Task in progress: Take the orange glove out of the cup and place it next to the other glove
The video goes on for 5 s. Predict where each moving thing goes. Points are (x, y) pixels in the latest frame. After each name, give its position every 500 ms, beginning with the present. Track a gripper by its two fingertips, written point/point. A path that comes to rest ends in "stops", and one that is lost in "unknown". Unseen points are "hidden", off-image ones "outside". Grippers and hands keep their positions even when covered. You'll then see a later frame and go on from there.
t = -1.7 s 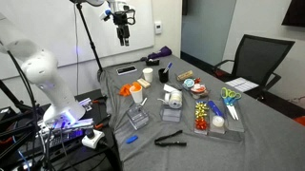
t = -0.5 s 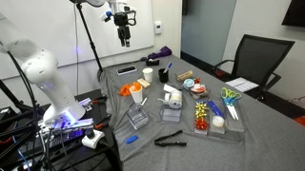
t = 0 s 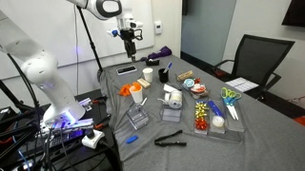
gripper: (134, 60)/(130, 57) (134, 76)/(130, 71) (136, 81)/(132, 75) (136, 81)/(132, 75) (138, 84)/(134, 78) (137, 89)/(135, 83) (137, 89)/(136, 87) (136, 90)/(136, 90) (137, 85)/(137, 85) (137, 79)/(136, 78) (137, 83)/(134, 79)

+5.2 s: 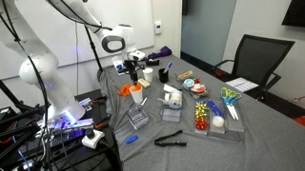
orange glove: (136, 89) (136, 89) (136, 89) (136, 89) (136, 88) (136, 88) (135, 88) (136, 83) (136, 78) (133, 74) (128, 70)
white paper cup: (137, 94) (137, 94) (137, 94) (137, 94) (137, 93) (137, 93) (136, 93) (135, 90) (134, 88) (136, 90) (135, 93)
gripper: (136, 85)/(133, 80) (135, 88)/(132, 85) (135, 91)/(132, 87) (136, 92)/(134, 89) (137, 90)/(137, 90) (137, 90)/(137, 90) (136, 85)/(136, 85) (133, 78)/(133, 78) (130, 70)/(130, 70) (129, 65)/(129, 65) (124, 55)/(124, 55)

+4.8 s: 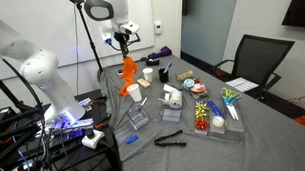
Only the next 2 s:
orange glove: (129, 71) (128, 68) (128, 72) (128, 76) (128, 81)
gripper: (125, 58)/(125, 58) (123, 54)/(123, 54) (118, 57)/(118, 57) (120, 65)/(120, 65) (126, 72)/(126, 72)

